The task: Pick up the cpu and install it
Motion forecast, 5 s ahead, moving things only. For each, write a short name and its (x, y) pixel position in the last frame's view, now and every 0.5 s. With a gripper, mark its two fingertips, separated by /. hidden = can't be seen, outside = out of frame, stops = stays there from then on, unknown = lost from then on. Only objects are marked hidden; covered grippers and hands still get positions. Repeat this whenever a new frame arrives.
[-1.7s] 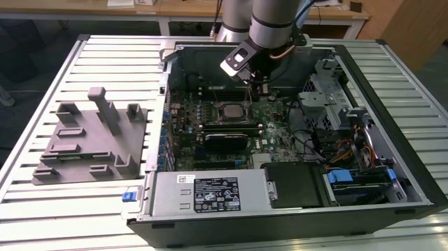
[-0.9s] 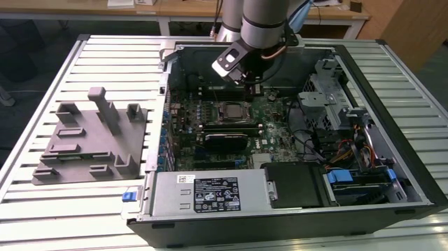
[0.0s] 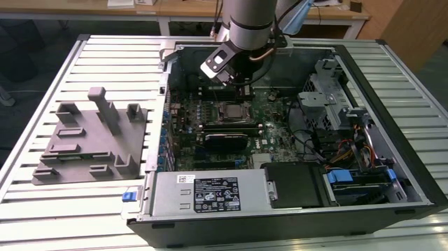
gripper: (239, 105)/(239, 104) (236, 105)/(236, 105) (232, 106)/(232, 106) (230, 107)/(230, 107) (227, 108)/(227, 108) (226, 109)/(226, 109) (225, 111)/(225, 111) stops

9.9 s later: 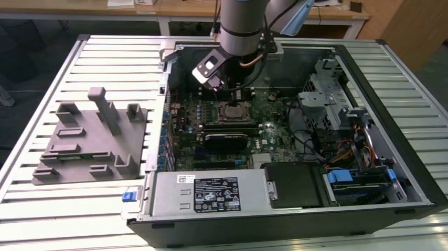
gripper: (232, 108)/(232, 108) (232, 107)/(232, 107) (232, 105)/(232, 105) (232, 104)/(232, 104) (233, 103)/(232, 103) (233, 102)/(233, 102) (233, 101)/(233, 101) (232, 100)/(232, 100) (232, 98)/(232, 98) stops

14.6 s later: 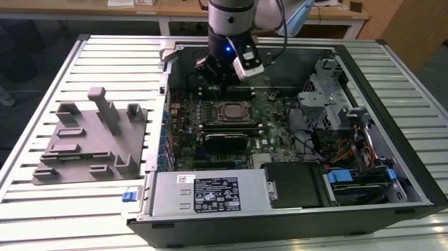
gripper: (223, 98)/(223, 98) (223, 98)/(222, 98) (222, 98)/(222, 98) (218, 99)/(218, 99) (214, 98)/(214, 98) (210, 97)/(210, 97) (208, 96)/(208, 96) (207, 93)/(207, 93) stops

